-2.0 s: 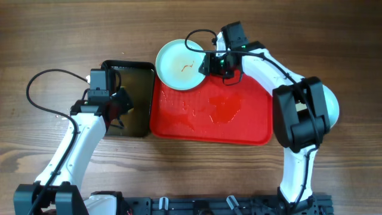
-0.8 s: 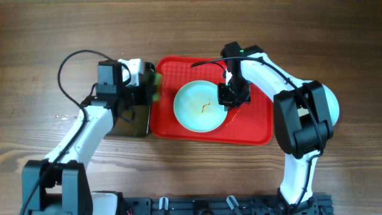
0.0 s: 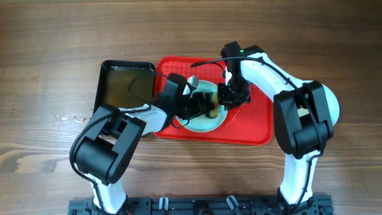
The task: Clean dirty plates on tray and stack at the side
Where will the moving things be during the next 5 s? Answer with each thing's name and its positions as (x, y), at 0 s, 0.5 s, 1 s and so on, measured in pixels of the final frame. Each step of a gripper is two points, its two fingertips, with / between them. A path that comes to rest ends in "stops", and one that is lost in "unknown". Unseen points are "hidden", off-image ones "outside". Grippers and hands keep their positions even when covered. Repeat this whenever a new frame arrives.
light blue plate with sauce stain: (201, 106) (199, 103) (198, 98) (198, 98) (198, 98) (198, 98) (197, 97) (202, 95) (229, 85) (225, 72) (243, 70)
green and yellow sponge: (212, 105) (180, 97) (137, 100) (135, 102) (134, 100) (130, 100) (127, 100) (124, 100) stops
robot's left gripper: (213, 106)/(213, 106) (180, 99)/(180, 99) (128, 104)/(137, 103) (127, 95)/(140, 93) (129, 106)/(143, 104) (125, 112)/(137, 110) (118, 106)/(129, 104) (122, 115)/(142, 110) stops
robot's right gripper: (226, 109)/(227, 109) (224, 104)/(224, 104) (221, 98)/(224, 98) (221, 98)/(224, 99) (222, 99)/(225, 100) (222, 100)/(225, 100) (221, 99)/(225, 99) (225, 89)/(225, 89) (252, 81)/(252, 81) (235, 59)/(235, 59) (255, 73)/(255, 73)

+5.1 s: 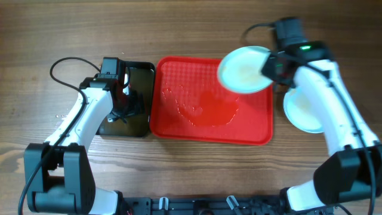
light blue plate with sauce stain: (246, 70) (308, 92) (311, 105) stops
robot's left gripper: (122, 114)/(143, 109) (122, 114)/(143, 109) (121, 115)/(144, 109) (112, 107)/(142, 102) (101, 120)/(134, 117) (99, 132)/(133, 130) (100, 133)/(133, 130) (100, 133)/(133, 130) (100, 133)/(133, 130) (104, 116)/(134, 116) (106, 114)/(136, 115)
robot's right gripper: (277, 75)/(277, 75) (329, 117)/(329, 117) (311, 105)/(326, 120) (252, 83)/(281, 83) (275, 108)/(309, 107) (279, 115)/(314, 115) (289, 106)/(327, 104) (269, 111)/(301, 108) stops

